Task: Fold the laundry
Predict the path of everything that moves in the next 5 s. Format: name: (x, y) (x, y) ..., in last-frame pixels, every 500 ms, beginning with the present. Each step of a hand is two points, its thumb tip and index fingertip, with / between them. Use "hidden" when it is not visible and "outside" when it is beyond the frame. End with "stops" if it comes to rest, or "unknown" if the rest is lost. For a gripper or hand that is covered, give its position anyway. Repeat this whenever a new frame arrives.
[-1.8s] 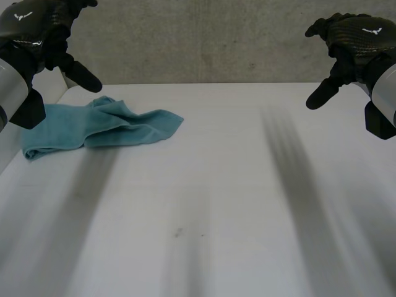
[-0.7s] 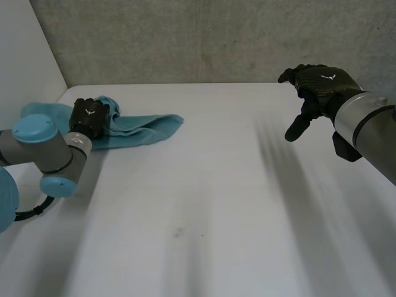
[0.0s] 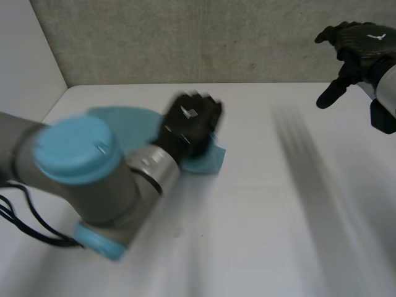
teal towel: (158, 141) (174, 160) (174, 160) (176, 158) (139, 121) (120, 100) (169, 140) (218, 179) (182, 92) (159, 92) (163, 143)
left hand: (207, 142)/(220, 110) (148, 161)/(154, 104) (110, 166)/(119, 132) (103, 140)/(108, 129) outside outside outside (95, 152)/(98, 142) (62, 65)/(64, 54) (49, 50)/(49, 37) (52, 88)/(51, 76)
right hand: (320, 105)/(316, 41) (312, 121)/(302, 61) (287, 159)/(269, 106) (275, 181)/(257, 132) (226, 190)/(218, 142) (194, 195)/(194, 149) (231, 182)/(227, 151) (269, 168)/(261, 152) (288, 94)/(281, 79) (291, 97)/(290, 84) (293, 174)/(291, 140)

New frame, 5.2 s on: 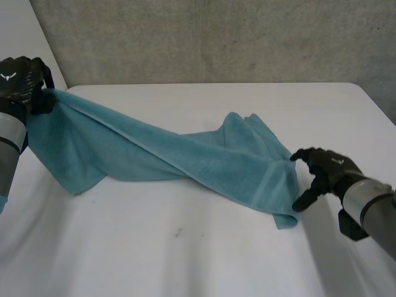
teal towel: (167, 155) (167, 158) (163, 152) (189, 168) (186, 62) (202, 72) (203, 142) (202, 147) (202, 148) (203, 155) (205, 163)
left hand: (53, 100)/(51, 90) (56, 108)/(56, 97) (58, 111)/(57, 100) (67, 153)/(71, 142) (42, 6)/(41, 0) (79, 99)/(82, 84) (87, 166)/(89, 146) (84, 194)/(92, 164) (100, 205)/(110, 173) (91, 201)/(100, 173) (74, 194)/(83, 172)
right hand: (295, 208)/(291, 159) (290, 225)/(285, 184) (321, 165)/(322, 155) (334, 177)/(327, 165) outside (338, 95)/(334, 79) (343, 163)/(338, 147) (348, 162)/(346, 149) (347, 165)/(345, 153) (353, 170)/(349, 158) (362, 175)/(354, 163)

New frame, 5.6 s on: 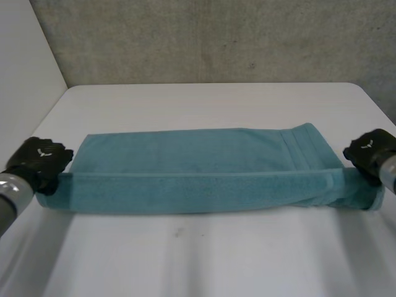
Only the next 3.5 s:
teal towel: (208, 172) (203, 69) (202, 112) (204, 136) (205, 135) (204, 132) (209, 154) (213, 161)
left hand: (54, 186)/(62, 171) (37, 74)/(38, 59) (63, 115)/(64, 101) (62, 136)/(63, 124) (61, 137)/(62, 124) (61, 137)/(62, 124) (44, 168)/(46, 157) (52, 153)/(56, 142)
right hand: (372, 181)/(359, 170) (366, 77)/(360, 62) (328, 128)/(322, 113) (328, 175)/(325, 157) (335, 177)/(334, 159) (339, 165)/(339, 155) (379, 173)/(376, 162) (379, 157)/(373, 144)

